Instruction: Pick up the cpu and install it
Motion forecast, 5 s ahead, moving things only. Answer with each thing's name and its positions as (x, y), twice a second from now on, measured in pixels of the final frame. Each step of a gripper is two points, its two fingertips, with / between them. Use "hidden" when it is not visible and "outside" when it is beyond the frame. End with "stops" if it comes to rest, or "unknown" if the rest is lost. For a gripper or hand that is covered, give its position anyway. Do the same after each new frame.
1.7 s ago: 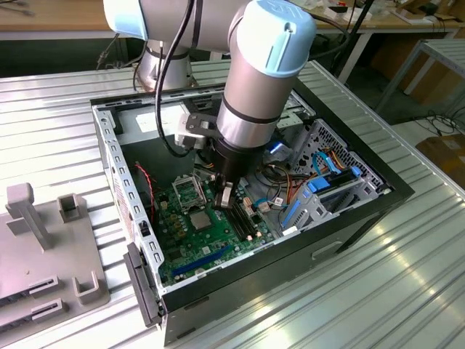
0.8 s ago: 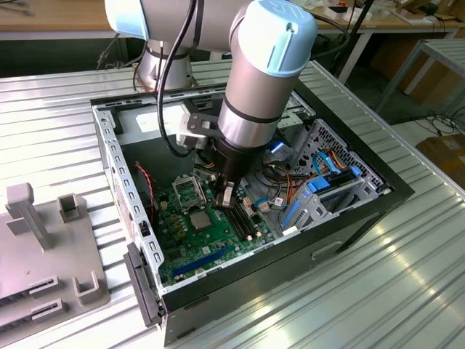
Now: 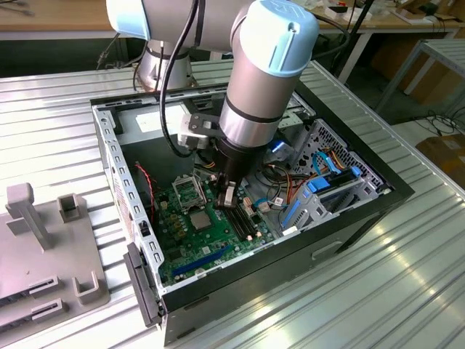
gripper: (219, 207)/(219, 207) (220, 207)/(220, 207) (219, 205)/(219, 205) (218, 203)/(218, 203) (218, 201)/(218, 201) (217, 196)/(217, 196) (216, 192)/(216, 193) (215, 187)/(215, 188) (212, 184)/(212, 184) (210, 180)/(210, 180) (208, 175)/(208, 175)

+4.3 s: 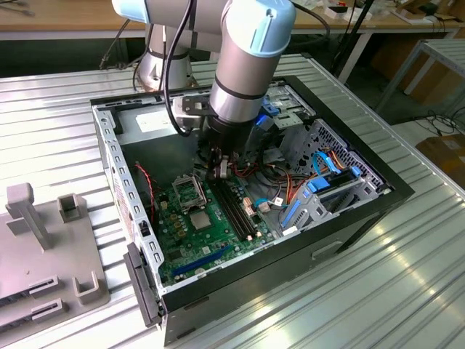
gripper: (211, 182)/(211, 182) (209, 177)/(209, 177) (207, 174)/(207, 175) (207, 174)/(207, 174) (206, 173)/(206, 173) stops

